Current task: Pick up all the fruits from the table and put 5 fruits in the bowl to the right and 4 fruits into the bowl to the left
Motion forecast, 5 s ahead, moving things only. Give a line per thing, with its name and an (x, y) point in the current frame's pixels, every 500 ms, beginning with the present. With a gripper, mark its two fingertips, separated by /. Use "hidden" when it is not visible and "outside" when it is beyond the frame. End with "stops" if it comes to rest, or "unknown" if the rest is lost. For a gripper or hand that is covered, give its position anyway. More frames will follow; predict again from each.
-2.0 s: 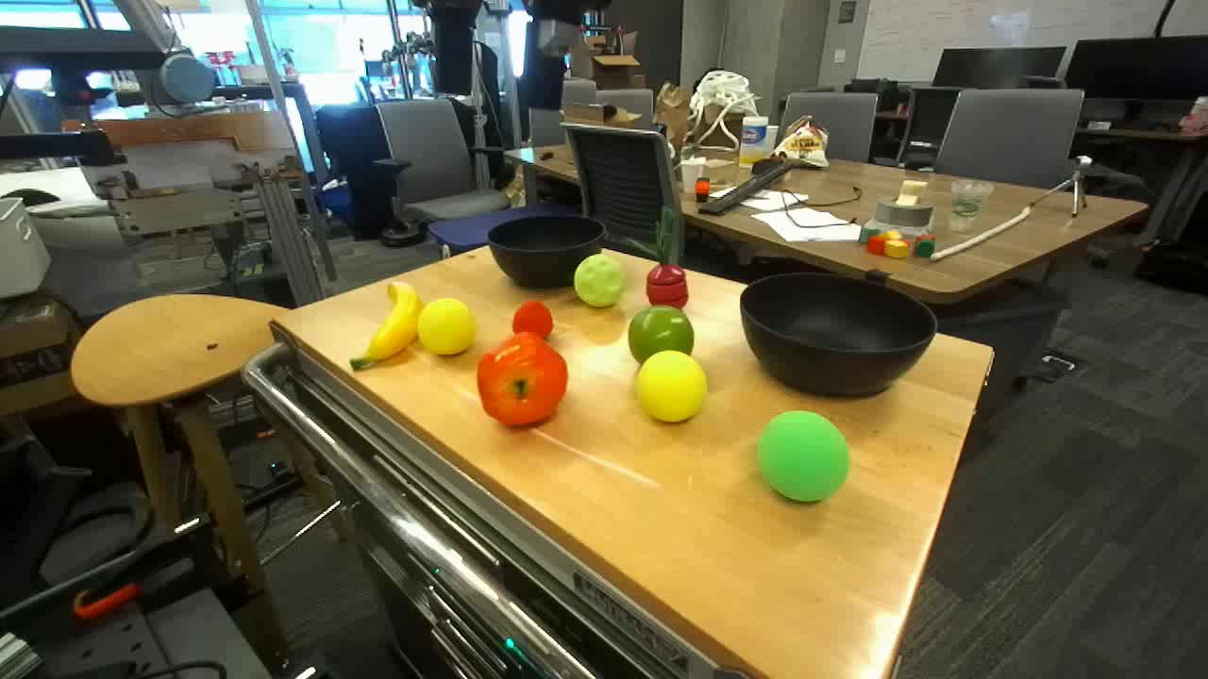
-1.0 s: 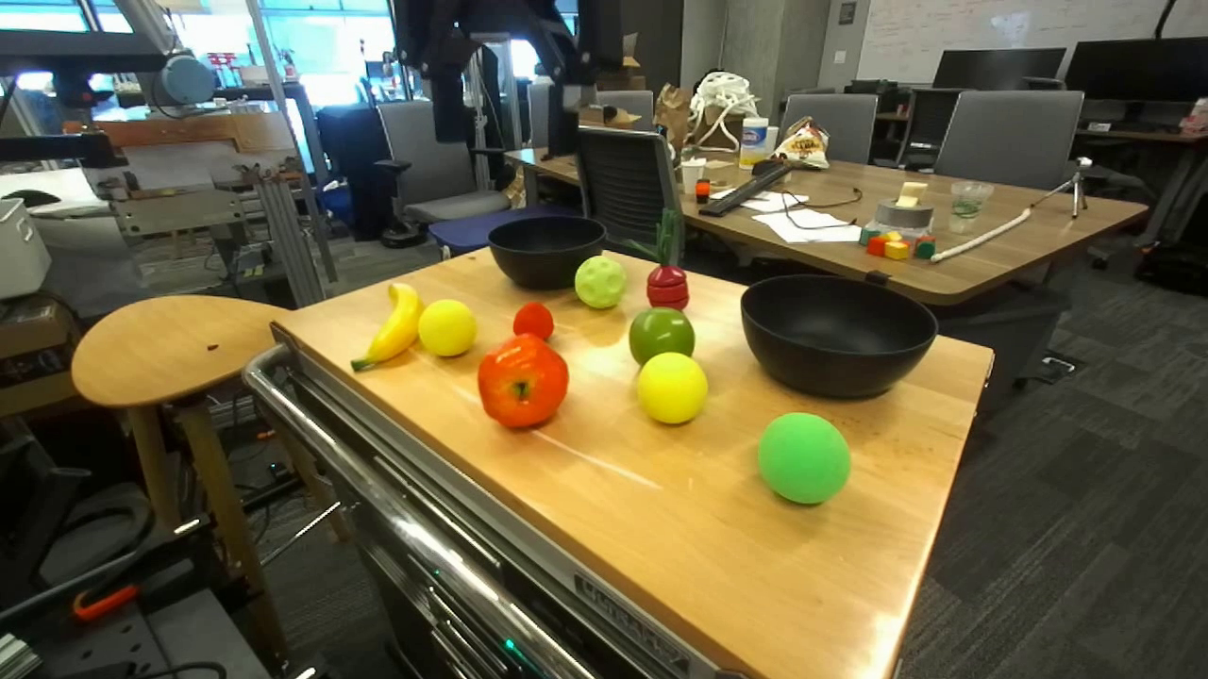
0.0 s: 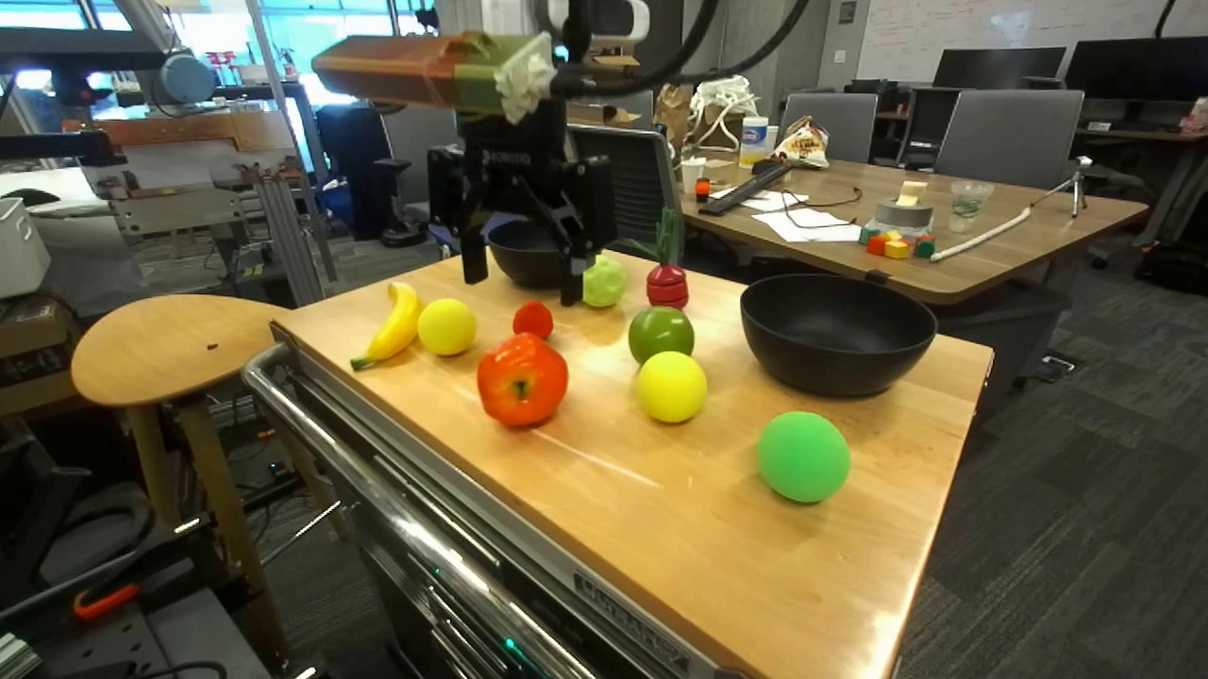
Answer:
large red tomato: (523, 381) (523, 381) (519, 380) (514, 346) (520, 254) (526, 161) (563, 206) (576, 230) stops
gripper: (571, 300)/(481, 282) (552, 341)/(467, 318) (570, 373)/(490, 355) (553, 409)/(487, 389) (545, 287)/(481, 267) (555, 177)/(498, 159) (589, 232)/(541, 219) (602, 232)/(547, 216) (606, 143)/(537, 130) (657, 121)/(575, 117) (682, 168)/(606, 170)

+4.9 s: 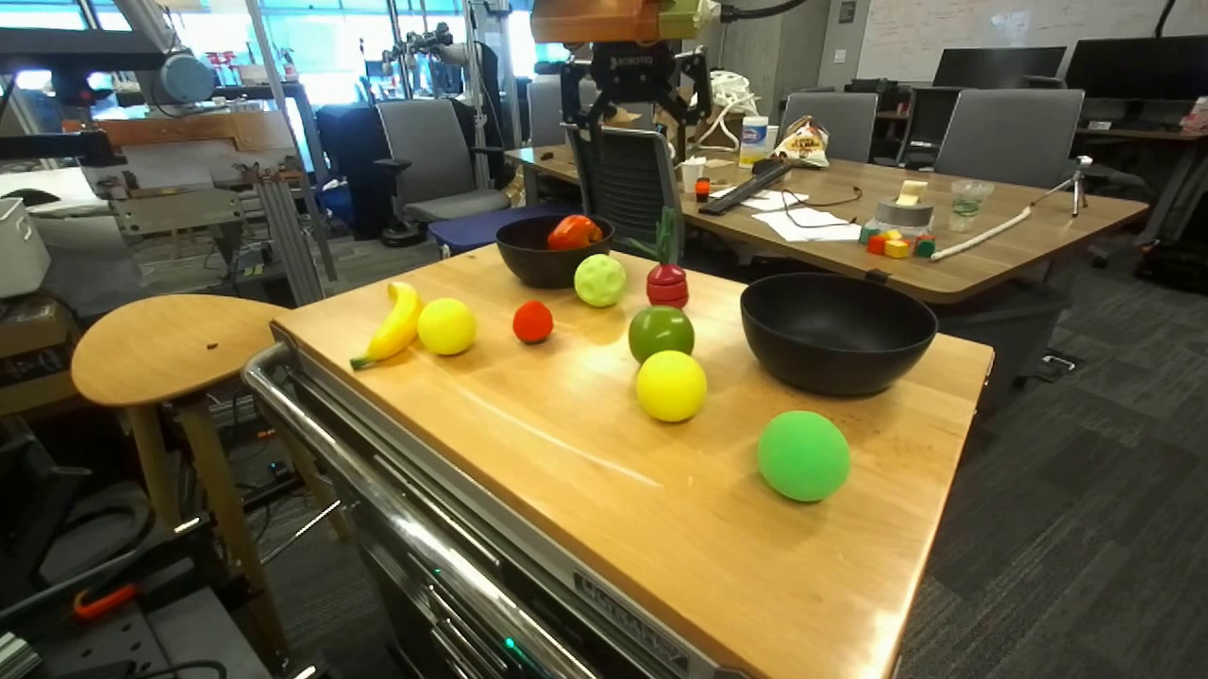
red radish with green leaves: (666, 275) (666, 275) (674, 260) (693, 220) (712, 181) (798, 208) (849, 243) (827, 304) (836, 317) stops
gripper: (681, 161)/(604, 163) (708, 207)/(632, 208) (700, 241)/(663, 239) (672, 249)/(669, 249) (718, 149)/(715, 150) (850, 115)/(845, 115) (867, 207)/(862, 207) (880, 217)/(848, 214) (868, 140)/(776, 140) (697, 99)/(598, 96) (648, 114)/(549, 105)

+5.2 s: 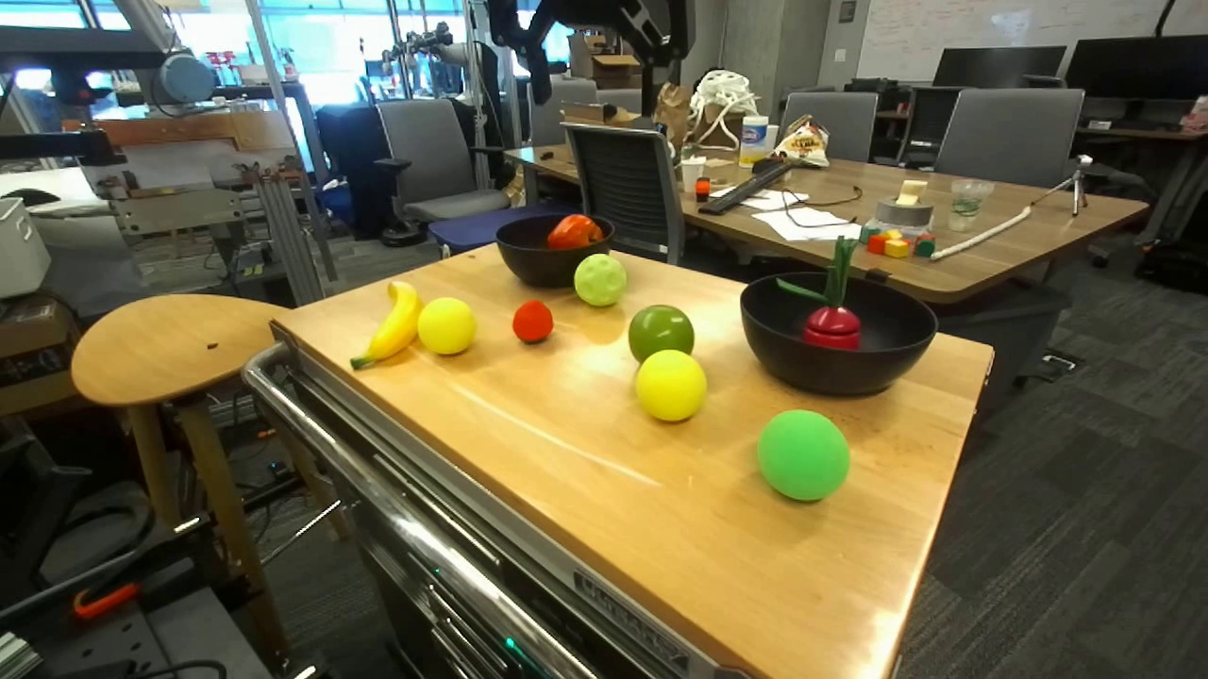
gripper: (647, 114)/(548, 105) (647, 114)/(548, 105) (603, 145)/(502, 126) (602, 155)/(501, 134) (647, 160)/(550, 155) (645, 233)/(564, 239) (643, 254)/(573, 267) (652, 267)/(587, 282) (640, 273)/(577, 287) (630, 272)/(567, 285) (623, 282)/(582, 290)

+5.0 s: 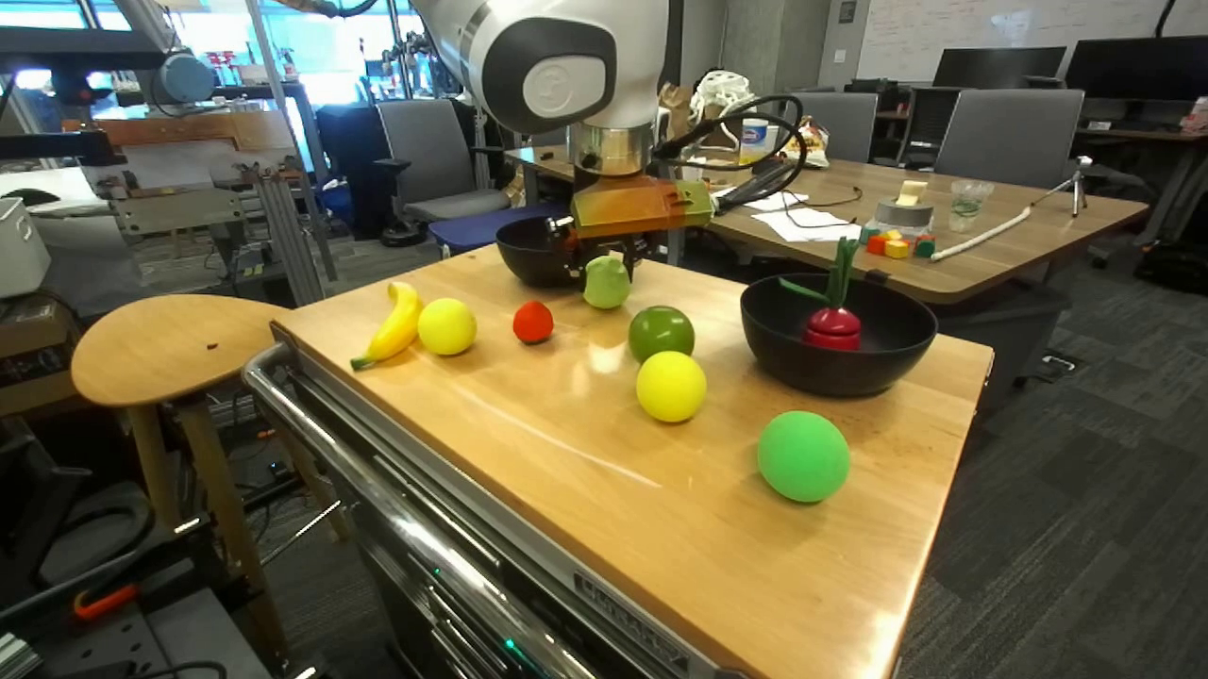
red radish with green leaves: (832, 317) (832, 317) (832, 317) (832, 317) (838, 318) (852, 320) (863, 321) stops
light green bumpy fruit: (606, 281) (688, 214) (771, 147) (815, 180) (821, 255) (807, 295) (802, 319) stops
gripper: (623, 282)/(582, 290) (636, 243)/(605, 249) (766, 133)/(728, 140) (839, 189)/(795, 195) (847, 265)/(805, 268) (815, 175)/(731, 181) (780, 128)/(689, 140) (710, 222)/(620, 226) (657, 296)/(570, 300) (660, 283)/(579, 305) (686, 283)/(608, 313)

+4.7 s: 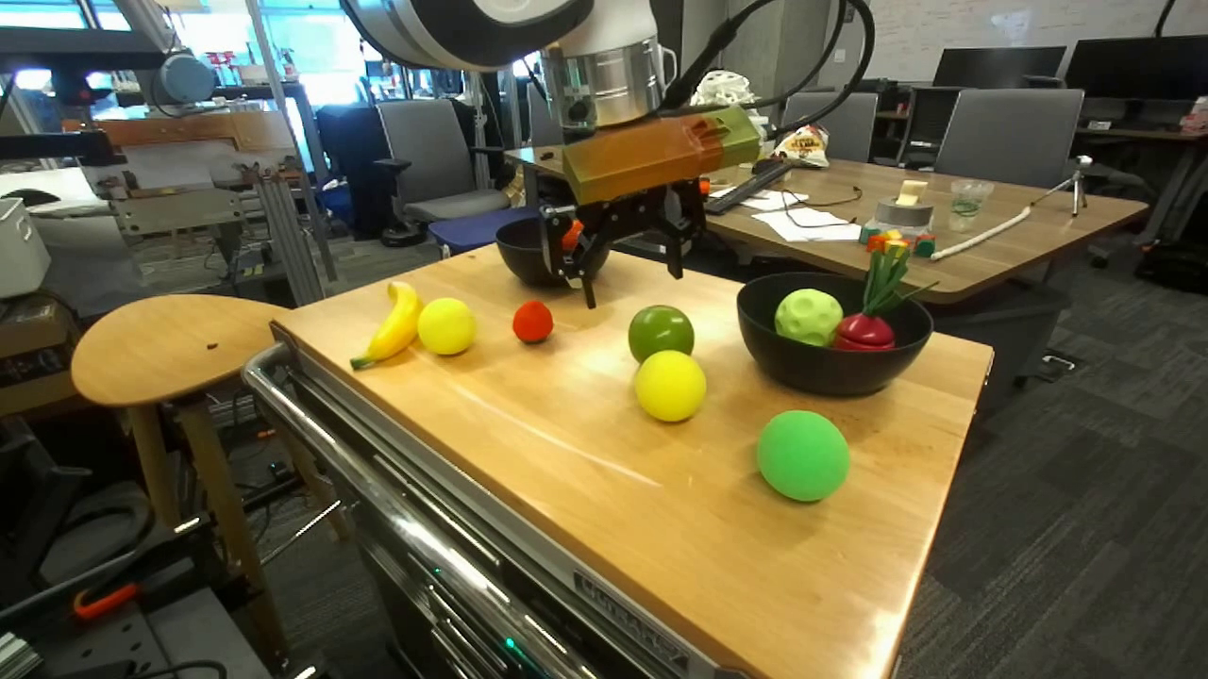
dark green avocado: (661, 336) (661, 336) (654, 337) (646, 338) (566, 205) (539, 195) (549, 241) (543, 251) stops
gripper: (671, 278)/(593, 305) (699, 301)/(619, 332) (699, 336)/(623, 365) (678, 349)/(622, 369) (586, 226)/(531, 233) (556, 208)/(510, 215) (580, 244)/(532, 258) (573, 198)/(517, 212) (601, 156)/(527, 165) (558, 253)/(474, 258) (490, 324)/(408, 333)

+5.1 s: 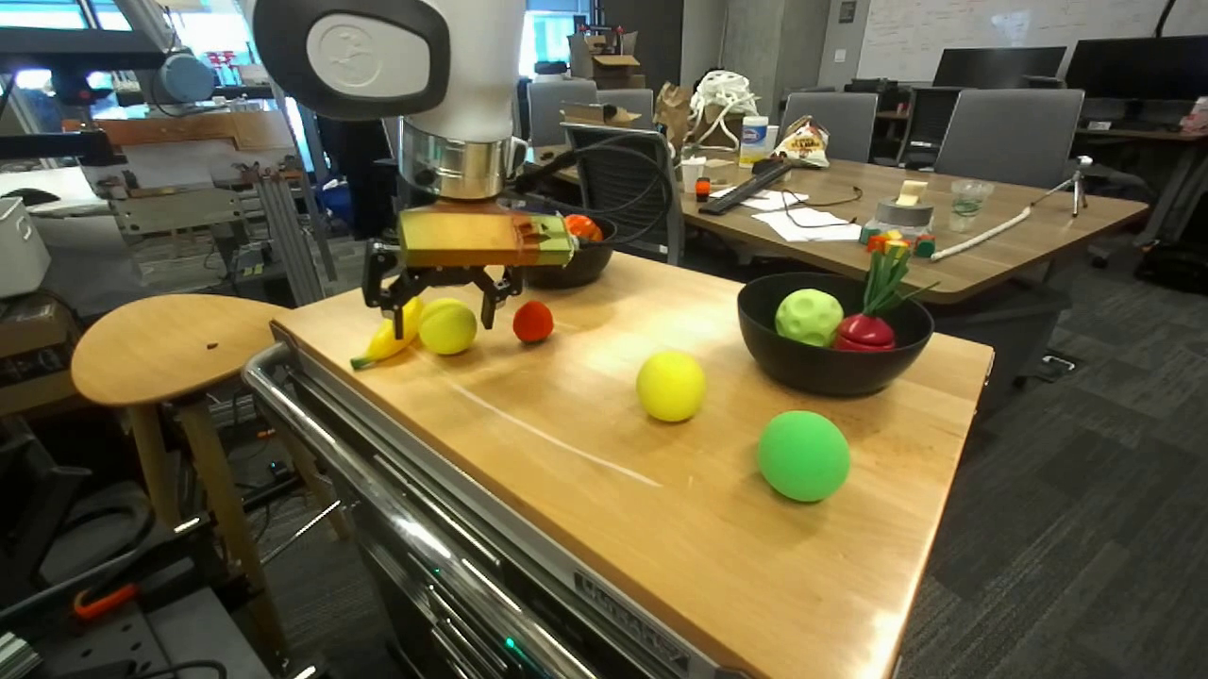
yellow lemon: (447, 326) (440, 326) (496, 234) (545, 185) (572, 236) stops
gripper: (483, 327)/(402, 336) (462, 338)/(412, 347) (520, 224)/(479, 236) (569, 189)/(534, 204) (599, 210)/(556, 228) (636, 178)/(577, 201) (762, 197)/(675, 221) (749, 222)/(658, 242) (709, 287)/(617, 306) (693, 303)/(599, 331) (693, 335)/(606, 367)

